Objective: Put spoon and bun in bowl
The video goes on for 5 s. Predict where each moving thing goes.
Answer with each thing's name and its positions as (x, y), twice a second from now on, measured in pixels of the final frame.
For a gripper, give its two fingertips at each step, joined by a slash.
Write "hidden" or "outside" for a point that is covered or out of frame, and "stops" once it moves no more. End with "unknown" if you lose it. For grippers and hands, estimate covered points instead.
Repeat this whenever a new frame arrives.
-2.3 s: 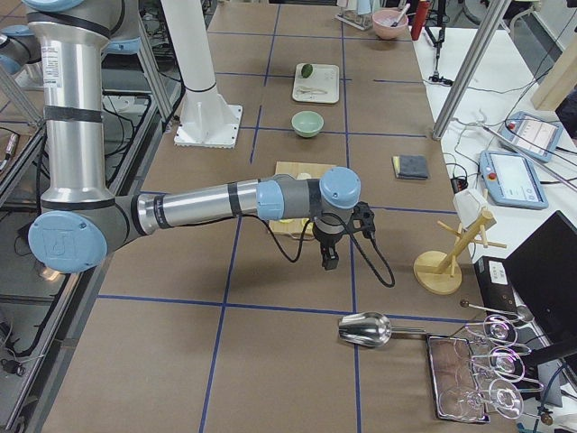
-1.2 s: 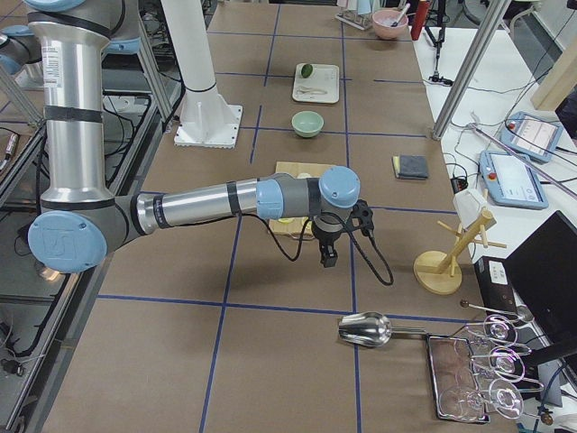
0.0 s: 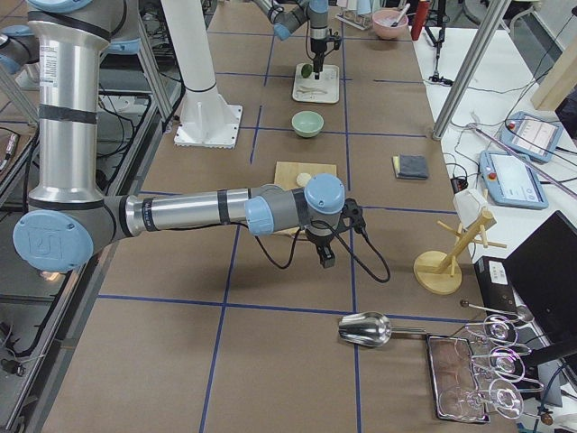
white spoon: (312, 90) (312, 90) (312, 90) (312, 90) (312, 92) (314, 101) (316, 110) (316, 116) (316, 122) stops
robot's left gripper: (320, 73)/(316, 81) (318, 83)/(315, 91) (316, 87)/(313, 95) (315, 92)/(314, 94) (320, 94)/(319, 96) (324, 104)/(324, 106) (322, 113)/(322, 115) (322, 113)/(321, 117) (326, 96)/(323, 103) (330, 80)/(326, 86) (331, 74)/(328, 80)
robot's right gripper: (314, 233)/(324, 261) (312, 234)/(322, 262) (312, 234)/(322, 262) (312, 234)/(322, 262) (312, 233)/(322, 261) (311, 231)/(321, 259) (311, 231)/(321, 259) (310, 225)/(318, 251) (311, 197)/(314, 221) (306, 170)/(306, 191) (301, 164)/(300, 182)

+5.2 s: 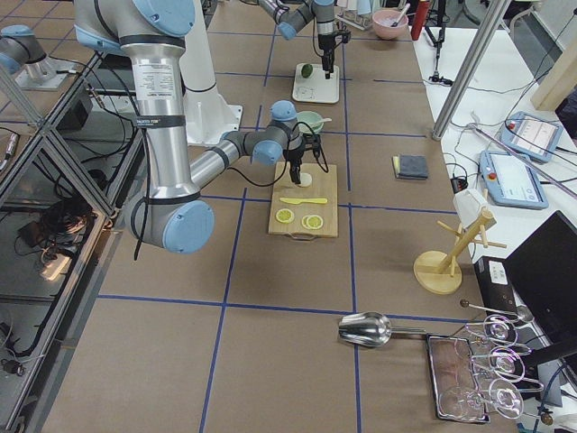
round white bun: (305, 180) (305, 180) (305, 180) (305, 177) (306, 150) (307, 124) (306, 121) (304, 119) (303, 123) hidden hidden
robot's left gripper: (331, 75)/(328, 80) (331, 75)/(328, 81) (331, 75)/(328, 80) (331, 75)/(328, 80) (331, 74)/(328, 80) (331, 66)/(328, 72) (331, 60)/(327, 65) (331, 59)/(327, 65) (333, 56)/(329, 62) (340, 30)/(334, 38) outside
robot's right gripper: (300, 166)/(299, 184) (299, 171)/(298, 185) (302, 172)/(302, 185) (304, 177)/(303, 182) (305, 170)/(305, 172) (309, 125)/(309, 127) (305, 113)/(305, 115) (304, 116)/(303, 119) (310, 109)/(307, 124) (318, 137)/(317, 155) (330, 181)/(336, 204)

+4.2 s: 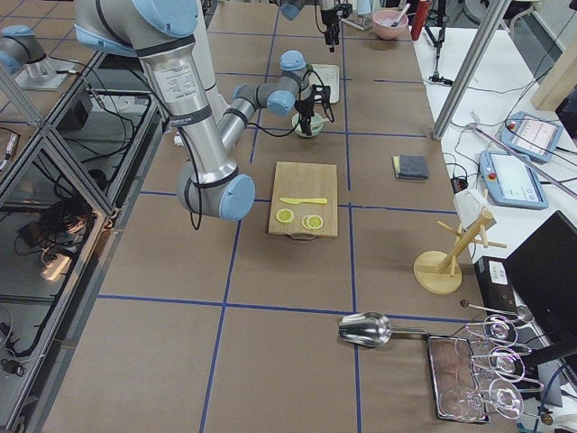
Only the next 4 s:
robot's left gripper: (336, 47)/(331, 54) (344, 10)/(337, 19) outside outside outside stops
robot's right gripper: (312, 118)/(310, 135) (326, 155)/(328, 175) (328, 204)/(335, 229) (320, 227)/(324, 256) (318, 237)/(322, 267) (318, 238)/(322, 267) (318, 241)/(321, 270) (322, 241)/(327, 270) (324, 237)/(330, 266)

